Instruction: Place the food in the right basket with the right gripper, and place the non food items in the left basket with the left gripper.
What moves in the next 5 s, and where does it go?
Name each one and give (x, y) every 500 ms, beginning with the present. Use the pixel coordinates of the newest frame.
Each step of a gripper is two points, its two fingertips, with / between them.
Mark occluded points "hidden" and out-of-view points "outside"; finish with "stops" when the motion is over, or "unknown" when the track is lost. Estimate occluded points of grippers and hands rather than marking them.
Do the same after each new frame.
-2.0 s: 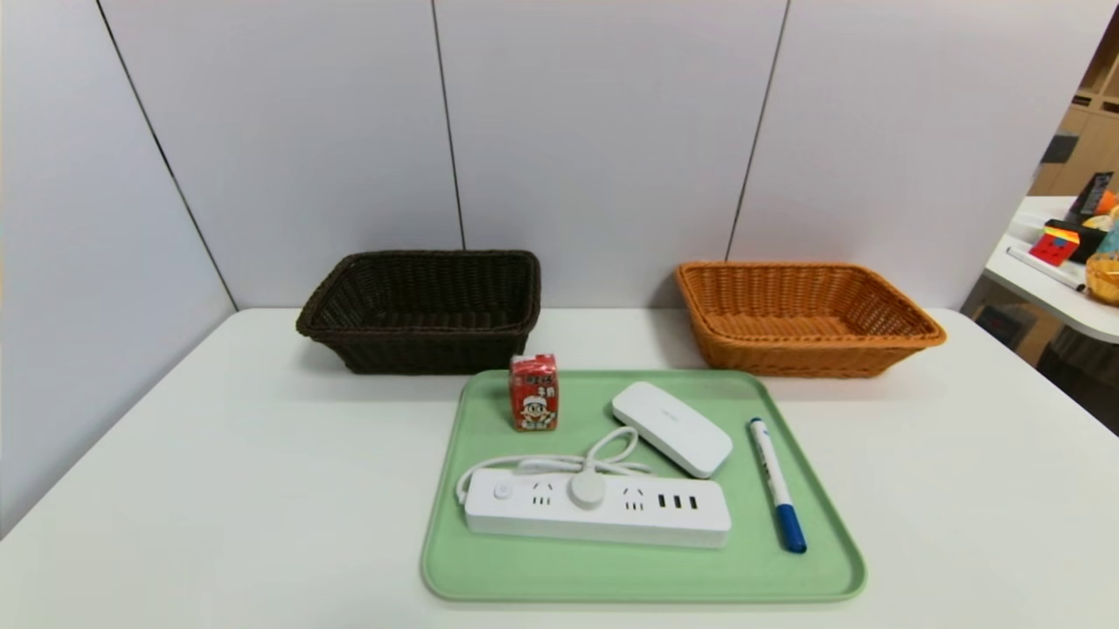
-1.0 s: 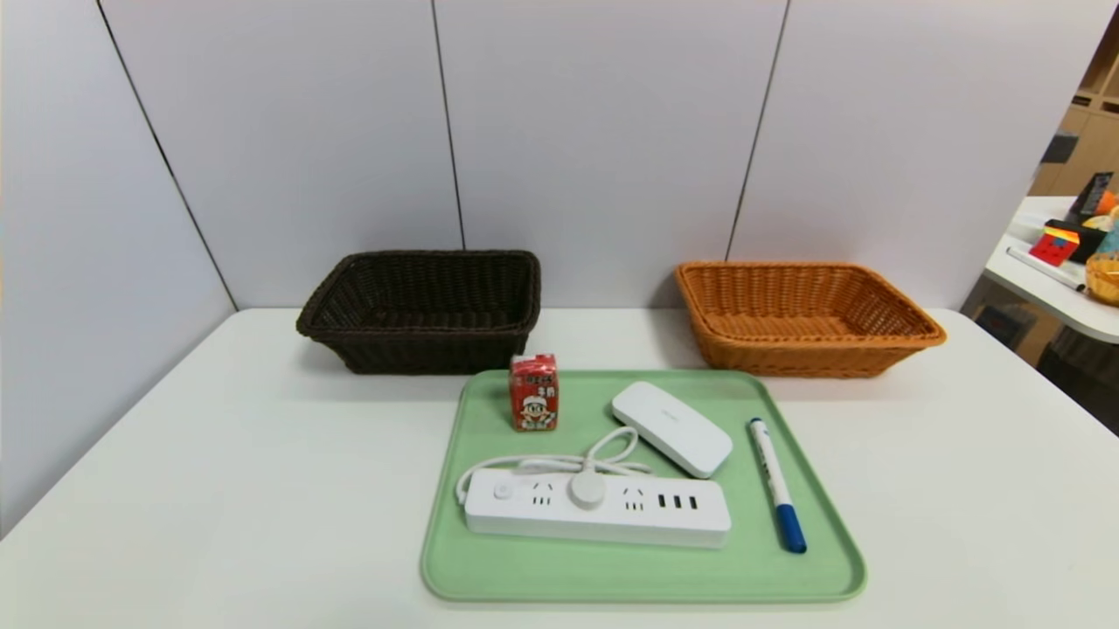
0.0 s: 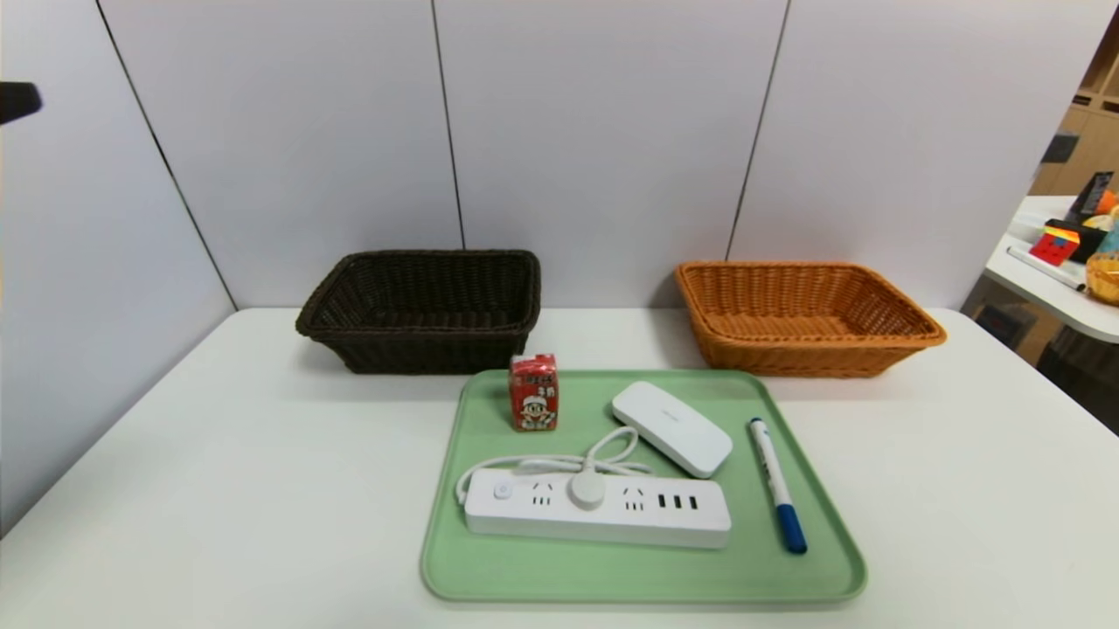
robot's left gripper: outside/(38, 98) (102, 171)/(228, 171) (109, 201)/(238, 207) (143, 234)/(266, 243) (203, 293)/(318, 301) (192, 330)/(309, 336) (194, 332)/(311, 340) (198, 336)/(314, 344) (206, 339)/(320, 348) (212, 341)/(324, 349) (220, 345)/(331, 354)
robot's right gripper: outside (910, 18)/(982, 37) (740, 214)/(821, 199) (664, 325)/(746, 290) (608, 378)/(674, 329) (558, 376)/(622, 328) (542, 393)/(603, 344) (523, 397)/(582, 351) (519, 387)/(576, 347) (515, 380)/(571, 343) (506, 388)/(561, 350)

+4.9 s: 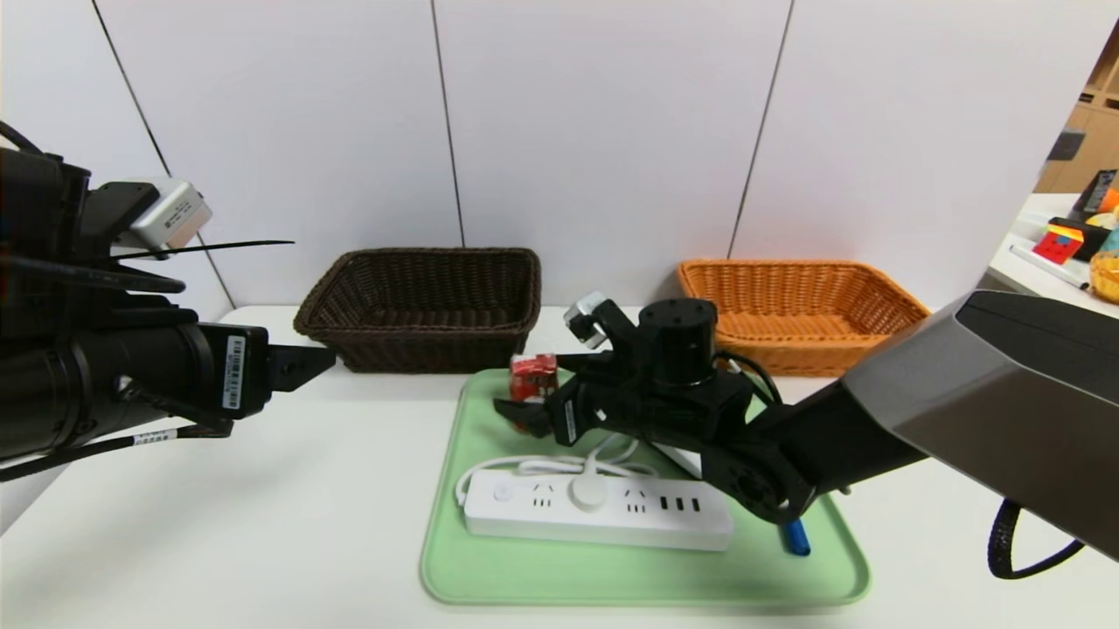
red milk carton: (535, 393) (535, 393) (535, 393) (535, 393) (534, 390) (538, 394) (544, 398) (580, 347) (662, 241) (778, 235) (815, 261)
robot's left gripper: (217, 344)/(329, 353) (225, 346)/(335, 356) (226, 346)/(336, 356) (230, 348)/(339, 358) (234, 351)/(342, 361) (237, 356)/(344, 367) (237, 357)/(344, 368) (239, 364)/(345, 376) (239, 371)/(345, 383) (256, 356)/(362, 370) (285, 342)/(386, 354)
robot's right gripper: (505, 389)/(561, 350) (506, 386)/(562, 347) (507, 384)/(562, 346) (506, 383)/(561, 346) (515, 380)/(554, 353) (532, 368)/(540, 362) (539, 386)/(548, 380) (568, 343)/(578, 338) (666, 186)/(677, 184) (799, 203)/(811, 202) (822, 250)/(833, 250)

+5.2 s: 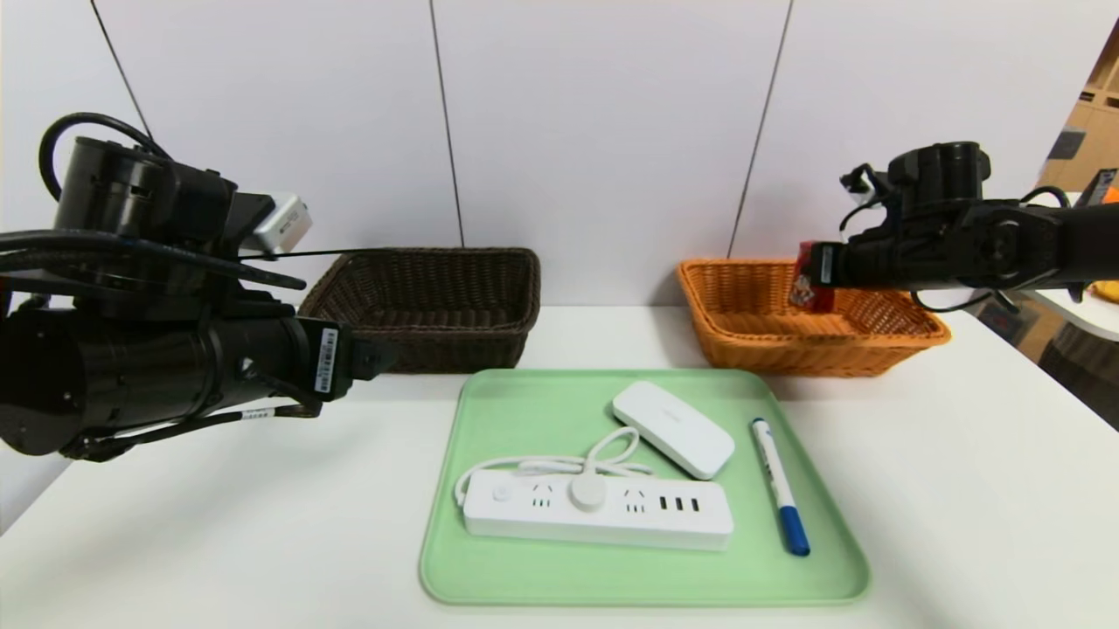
red milk carton: (815, 278) (811, 288) (808, 309) (818, 309) stops
robot's left gripper: (293, 338)/(393, 350) (304, 343)/(402, 356) (306, 344)/(404, 358) (306, 345)/(404, 358) (301, 332)/(400, 345) (291, 294)/(394, 311) (302, 295)/(404, 316) (302, 311)/(404, 333) (303, 312)/(405, 332) (298, 308)/(402, 327) (293, 304)/(398, 323)
robot's right gripper: (817, 265)/(827, 265) (813, 276)/(822, 277) (798, 284)/(832, 285) (794, 269)/(849, 270) (834, 190)/(911, 190) (896, 174)/(991, 169) (874, 253)/(972, 234) (823, 362)/(928, 361) (776, 416)/(880, 420) (765, 450)/(867, 450) (750, 474)/(853, 474)

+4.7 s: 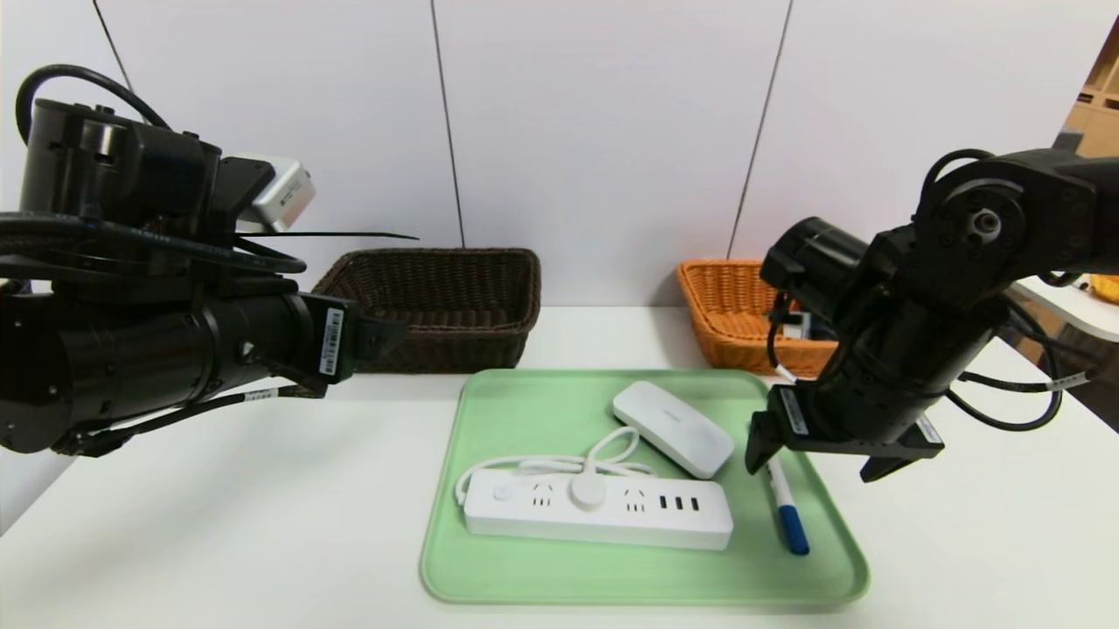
robot's left gripper: (297, 307)/(401, 325) (291, 304)/(396, 322) (283, 303)/(390, 321) (282, 303)/(389, 320) (281, 302)/(388, 320) (275, 300)/(383, 316) (268, 300)/(378, 314) (266, 305)/(376, 318) (273, 307)/(381, 321) (278, 311)/(385, 325) (285, 314)/(391, 329)
robot's right gripper: (760, 458)/(862, 459) (744, 479)/(848, 479) (737, 483)/(841, 484) (727, 467)/(829, 472) (699, 430)/(796, 423) (681, 409)/(758, 376) (661, 417)/(728, 383) (671, 423)/(735, 387) (660, 431)/(723, 395) (656, 441)/(717, 405) (658, 443)/(719, 409)

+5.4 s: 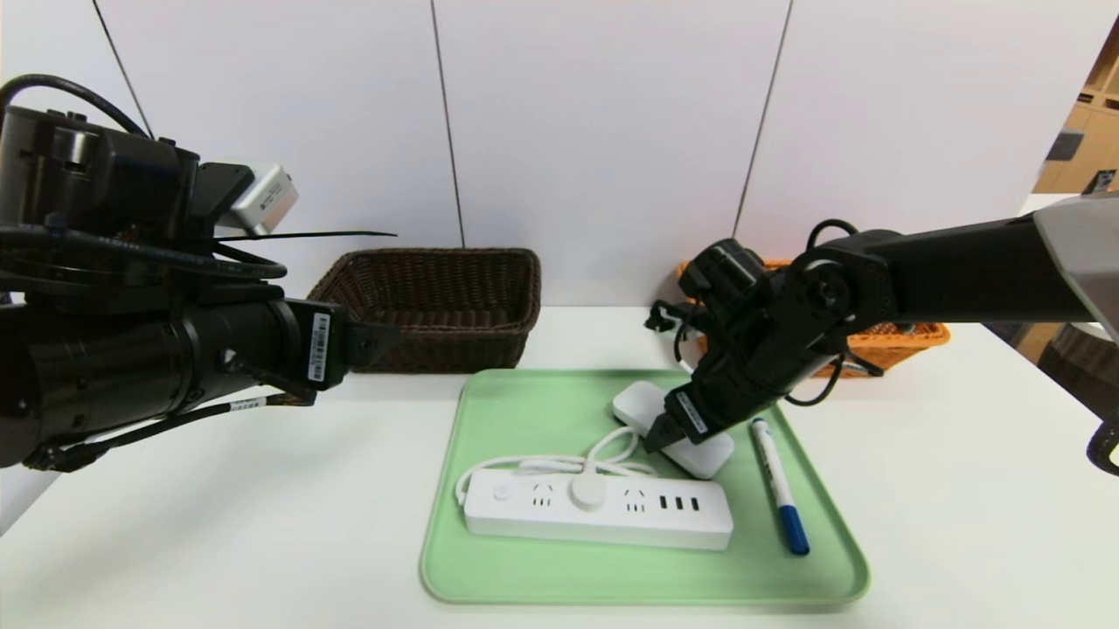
white power bank: (673, 428) (673, 428) (673, 428) (673, 428) (673, 428) (673, 428) (673, 428) (676, 426) (677, 421) (669, 416) (646, 382)
robot's right gripper: (655, 440)/(715, 408) (657, 438)/(717, 407) (657, 439)/(718, 408) (657, 442)/(718, 411) (656, 448)/(715, 415) (652, 453)/(711, 419) (652, 455)/(710, 422) (661, 453)/(701, 430) (663, 451)/(697, 432) (650, 430)/(685, 409) (650, 398)/(686, 378)

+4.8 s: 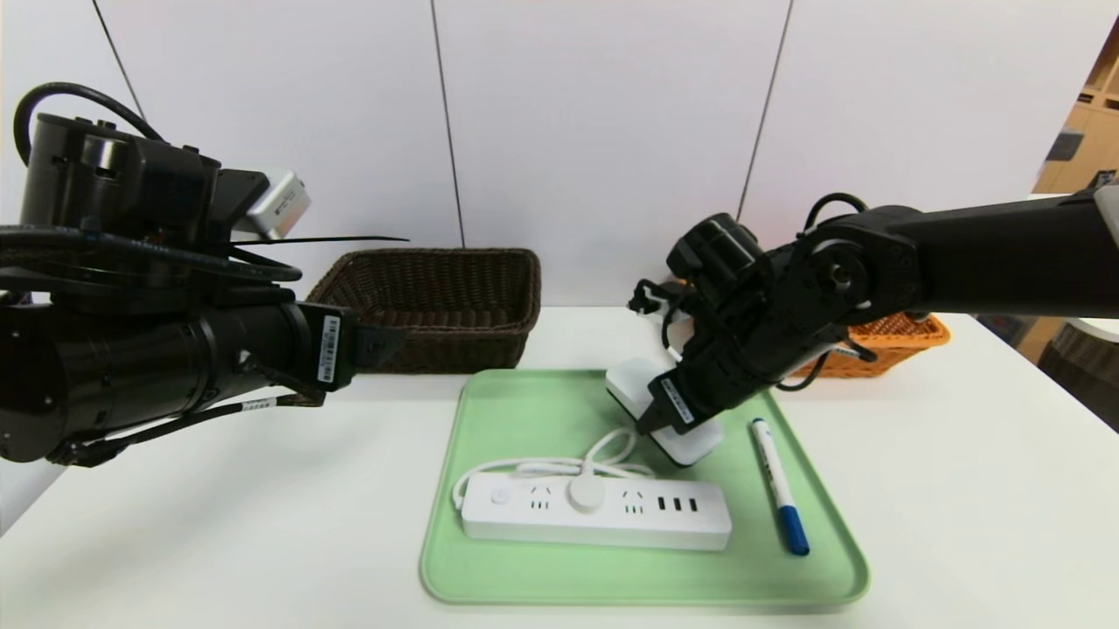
white power bank: (664, 412) (620, 336) (575, 259) (535, 201) (516, 220) (497, 238) (483, 256) (478, 291) (465, 316) stops
robot's left gripper: (295, 318)/(399, 333) (295, 322)/(399, 337) (303, 331)/(404, 346) (304, 341)/(405, 357) (309, 342)/(410, 357) (314, 341)/(417, 358) (317, 343)/(419, 361) (319, 343)/(421, 361) (319, 342)/(421, 359) (289, 321)/(398, 338) (316, 295)/(421, 325)
robot's right gripper: (650, 417)/(686, 396) (639, 331)/(678, 314) (568, 215)/(609, 204) (511, 198)/(553, 190) (473, 196)/(517, 190) (466, 232)/(508, 224) (466, 261)/(505, 252) (462, 272)/(509, 260) (456, 269)/(517, 254) (506, 193)/(578, 177) (555, 143)/(636, 125)

